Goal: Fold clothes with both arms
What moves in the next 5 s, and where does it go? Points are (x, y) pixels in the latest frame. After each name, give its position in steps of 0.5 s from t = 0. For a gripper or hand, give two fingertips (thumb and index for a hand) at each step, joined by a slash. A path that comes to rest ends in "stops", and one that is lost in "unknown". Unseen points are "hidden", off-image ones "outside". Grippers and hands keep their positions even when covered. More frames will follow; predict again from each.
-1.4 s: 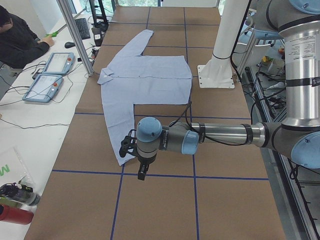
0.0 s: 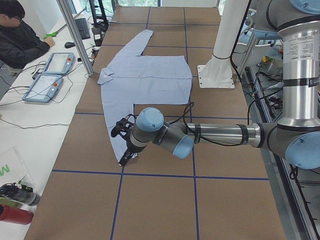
hand on the left: (50, 37)/(54, 41) (48, 31)/(51, 33) (45, 25)/(48, 26) (43, 20)/(46, 20) (44, 19)/(47, 19) (49, 25)/(52, 25) (57, 35)/(60, 37) stops
robot's left gripper: (124, 162)/(135, 148) (100, 137)/(116, 127) (99, 134)/(115, 125) (100, 136)/(116, 126) stops
robot's right gripper: outside outside (147, 13)/(148, 10) (145, 22)/(147, 20) (147, 28)/(149, 25) (150, 31)/(152, 29) (152, 33)/(153, 30) (152, 33)/(153, 31) (152, 33)/(152, 32) (151, 31)/(151, 31) (142, 31)/(142, 31)

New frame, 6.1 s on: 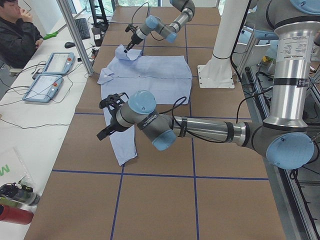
hand on the left: (41, 40)/(43, 41) outside outside outside outside outside (60, 32)/(65, 34) (63, 34)/(68, 36) (63, 34)/(67, 36) (61, 35)/(66, 37) (60, 35)/(64, 37)
hand on the right: (22, 13)/(24, 10) (19, 9)/(21, 6) (14, 6)/(17, 4) (7, 3)/(11, 1) outside outside outside outside outside outside outside
robot's left gripper: (101, 137)/(117, 127) (101, 137)/(117, 127) (104, 140)/(119, 130) (105, 141)/(120, 130) (106, 141)/(121, 131) (105, 140)/(119, 129) (112, 142)/(124, 130) (117, 153)/(125, 139) (124, 159)/(130, 144) (131, 160)/(135, 145) (133, 158)/(136, 145)
robot's right gripper: (125, 52)/(125, 52) (127, 66)/(127, 66) (126, 72)/(126, 72) (129, 78)/(129, 78) (130, 79)/(132, 74) (124, 68)/(129, 61) (126, 47)/(129, 41) (135, 26)/(136, 21) (142, 18)/(143, 13) stops

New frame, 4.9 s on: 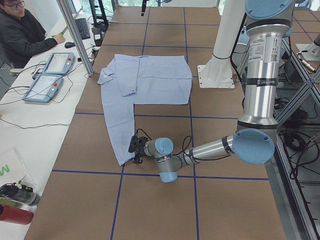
light blue shirt: (138, 90) (138, 90) (138, 90) (138, 90) (139, 89) (140, 87) (142, 85) (144, 83) (145, 81) stops
hand on the left: (61, 35)/(65, 37) (58, 35)/(62, 37) (55, 38)/(59, 40) (52, 43)/(55, 45) (49, 47)/(52, 49) (47, 49)/(50, 52) (46, 51)/(50, 53) (46, 51)/(50, 54) (47, 52)/(50, 54) (47, 50)/(51, 52) (48, 46)/(51, 49)
robot's left gripper: (133, 158)/(136, 144) (133, 158)/(136, 146) (132, 158)/(135, 148) (133, 153)/(133, 153) (132, 147)/(132, 147) (127, 131)/(127, 130) (120, 100)/(120, 100) (127, 73)/(127, 73) (132, 60)/(132, 60) (137, 59)/(137, 59) (139, 59)/(139, 59)

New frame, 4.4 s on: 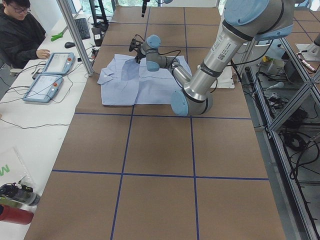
hand on the left: (47, 50)/(50, 53) (47, 46)/(51, 49) (49, 46)/(52, 49) stops
robot's left gripper: (136, 59)/(136, 59) (139, 59)/(139, 59) (141, 58)/(142, 58) (145, 56)/(146, 53) (145, 63)/(149, 54) (147, 66)/(153, 58) (153, 76)/(159, 67) (160, 95)/(164, 85) (172, 102)/(172, 91) (178, 104)/(177, 94) (179, 104)/(179, 98)
robot's right gripper: (143, 18)/(144, 13) (143, 18)/(144, 13) (143, 18)/(144, 13) (143, 18)/(144, 14) (143, 20)/(144, 15) (148, 26)/(150, 23) (162, 34)/(164, 31) (174, 39)/(175, 36) stops

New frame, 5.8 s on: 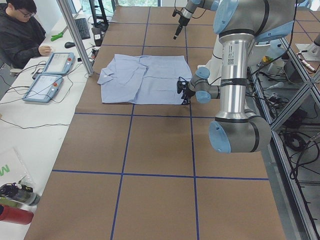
robot's left gripper: (182, 104)/(182, 99) (183, 105)/(183, 99) (184, 105)/(184, 101) (184, 103)/(184, 103) (184, 101)/(184, 101) (183, 100)/(183, 99) (183, 99)/(183, 99) (182, 98)/(182, 98) stops
robot's right gripper: (174, 40)/(176, 36) (174, 40)/(176, 36) (174, 40)/(176, 36) (174, 40)/(176, 36) (174, 41)/(176, 37) (177, 47)/(179, 44) (181, 53)/(182, 50) (183, 56)/(184, 53) (183, 58)/(184, 56) stops

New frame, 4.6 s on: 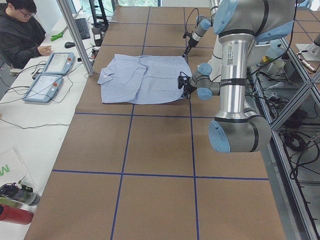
light blue shirt: (145, 79) (145, 79) (145, 79) (146, 77) (148, 75) (157, 71) (157, 72) (152, 75) (150, 75) (147, 75) (146, 76)
robot's left gripper: (182, 97)/(182, 97) (182, 96)/(182, 96) (182, 96)/(182, 96) (183, 95)/(183, 95) (186, 83)/(186, 83) (197, 68)/(197, 68) (183, 72)/(183, 72) (165, 75)/(165, 75) (147, 81)/(147, 81) (136, 82)/(136, 82) (132, 89)/(132, 89)
robot's right gripper: (183, 58)/(183, 57) (183, 57)/(183, 57) (183, 58)/(183, 57) (183, 57)/(183, 57) (183, 44)/(183, 44) (191, 28)/(191, 28) (183, 30)/(183, 30) (169, 30)/(169, 30) (156, 34)/(156, 34) (148, 32)/(148, 32) (141, 42)/(141, 42)

